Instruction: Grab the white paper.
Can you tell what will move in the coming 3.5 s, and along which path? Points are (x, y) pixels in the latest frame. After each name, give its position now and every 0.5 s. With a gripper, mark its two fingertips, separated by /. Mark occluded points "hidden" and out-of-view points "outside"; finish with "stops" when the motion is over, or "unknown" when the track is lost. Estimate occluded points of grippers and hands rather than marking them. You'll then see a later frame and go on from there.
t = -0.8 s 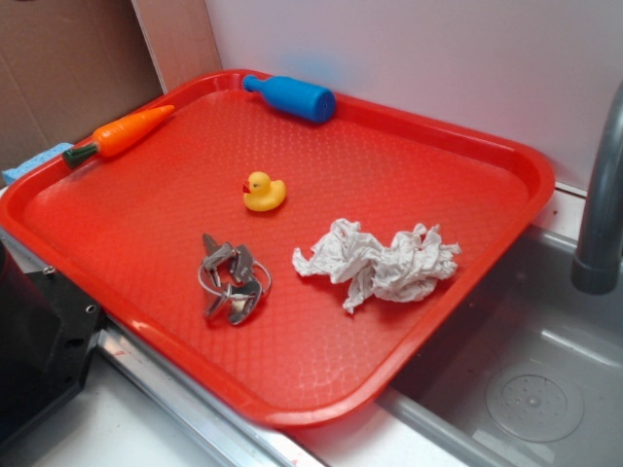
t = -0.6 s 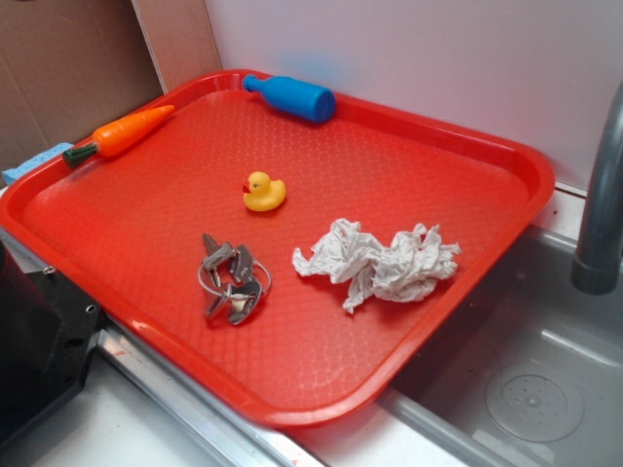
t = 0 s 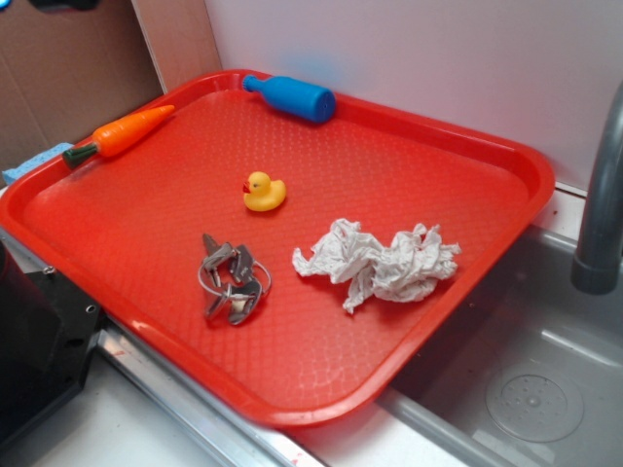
crumpled white paper: (378, 264) (378, 264) (378, 264) (378, 264) (380, 265) (386, 267) (360, 239) (333, 210)
robot's right gripper: (13, 14)/(83, 13) (147, 84)/(242, 68) (253, 155)/(350, 142) (314, 221)/(410, 218) (336, 264)/(428, 268) (366, 274)/(415, 274) (364, 273)/(390, 274) (303, 184)/(324, 189)

